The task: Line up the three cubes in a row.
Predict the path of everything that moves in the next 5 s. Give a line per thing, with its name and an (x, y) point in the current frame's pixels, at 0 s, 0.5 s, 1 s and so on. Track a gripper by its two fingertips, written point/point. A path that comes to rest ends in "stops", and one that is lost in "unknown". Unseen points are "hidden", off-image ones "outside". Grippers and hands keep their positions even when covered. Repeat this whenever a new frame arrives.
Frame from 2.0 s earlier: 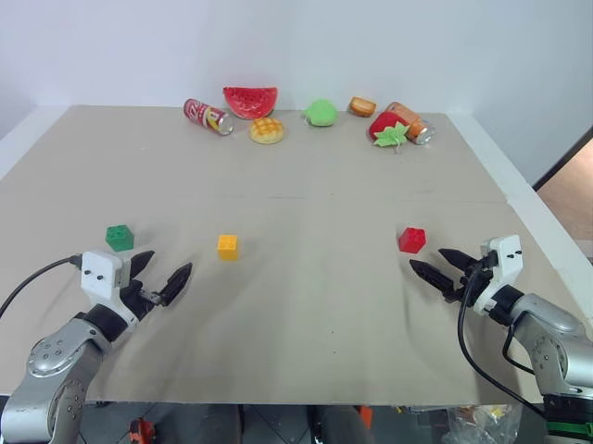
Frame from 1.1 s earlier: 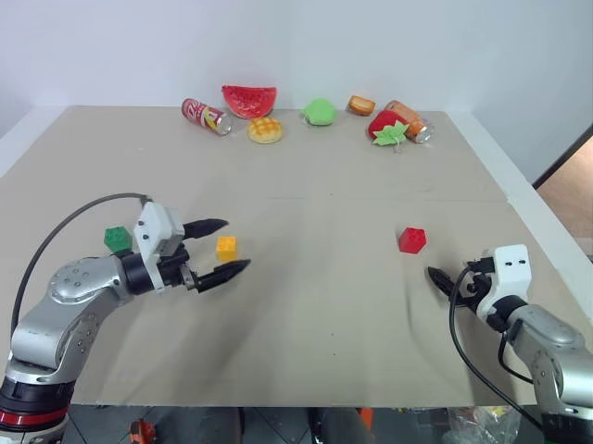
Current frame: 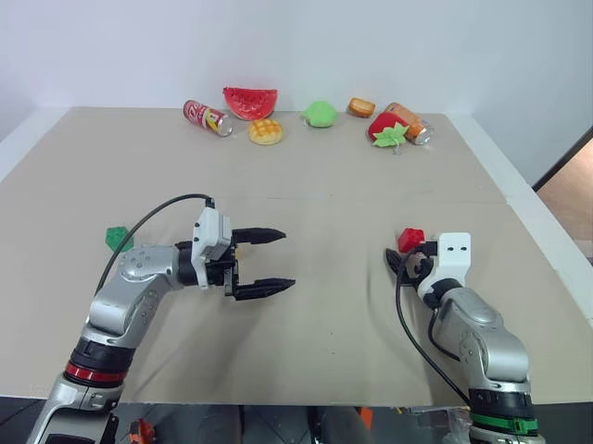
red cube: (412, 241) (410, 238) (368, 237) (322, 268) (318, 270) (315, 272) (310, 276) stops
left gripper: (286, 235)/(296, 281) (277, 236)/(292, 278) (242, 240)/(258, 278) (147, 268)/(170, 301) (138, 256)/(166, 290) (146, 253)/(172, 286) (142, 259)/(170, 291) (100, 264)/(136, 272) (78, 284)/(121, 277) (93, 259)/(134, 256) (96, 250)/(135, 245)
right gripper: (386, 249)/(426, 250) (397, 241)/(423, 237) (356, 246)/(372, 236) (316, 282)/(324, 263) (312, 284)/(319, 264) (309, 288)/(312, 262) (303, 295)/(302, 260) (337, 272)/(335, 234) (312, 228)/(322, 191) (305, 250)/(314, 212) (310, 252)/(319, 215)

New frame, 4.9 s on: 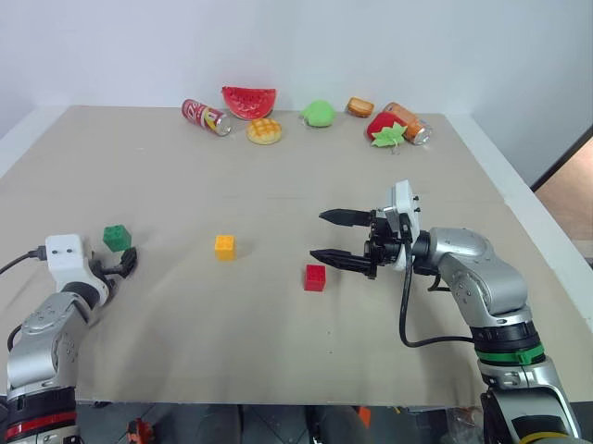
green cube: (118, 239) (118, 239) (116, 225) (220, 198) (269, 237) (265, 265) (257, 268) (262, 271) stops
left gripper: (94, 252)/(134, 247) (105, 242)/(139, 236) (105, 229)/(136, 221) (225, 196)/(240, 207) (281, 237)/(283, 255) (278, 264)/(277, 283) (270, 266)/(270, 284) (274, 268)/(274, 286) (279, 263)/(279, 283) (277, 254)/(277, 287) (273, 218)/(280, 252)
right gripper: (309, 253)/(319, 216) (310, 250)/(320, 214) (311, 248)/(323, 213) (319, 249)/(332, 214) (327, 256)/(346, 222) (327, 254)/(349, 220) (324, 253)/(344, 219) stops

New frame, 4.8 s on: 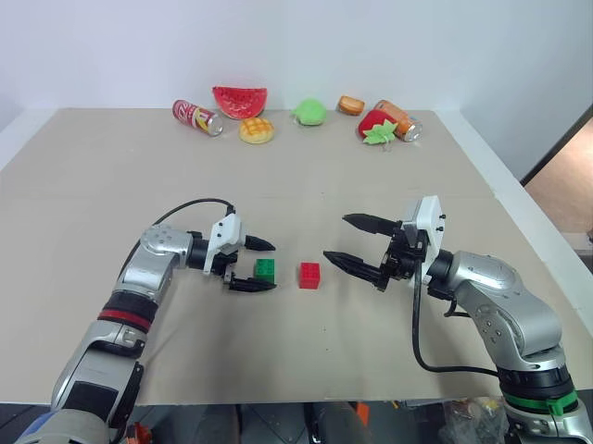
yellow cube: hidden (222, 248) (222, 248) (222, 248) (222, 248) (221, 248) (206, 237) (178, 210) (201, 249) (214, 271) (226, 269)
left gripper: (276, 249)/(277, 286) (268, 172)/(285, 201) (221, 183)/(252, 199) (192, 221)/(229, 228) (196, 236)/(232, 239) (202, 246)/(234, 248) (192, 240)/(220, 243) (164, 215)/(192, 216) (204, 247)/(211, 262) (217, 266)/(220, 285) (228, 264)/(230, 282)
right gripper: (322, 253)/(342, 217) (323, 256)/(343, 221) (321, 248)/(342, 213) (318, 245)/(340, 210) (316, 253)/(338, 218) (313, 262)/(334, 225) (311, 265)/(331, 227) (311, 263)/(331, 225) (324, 289)/(335, 246) stops

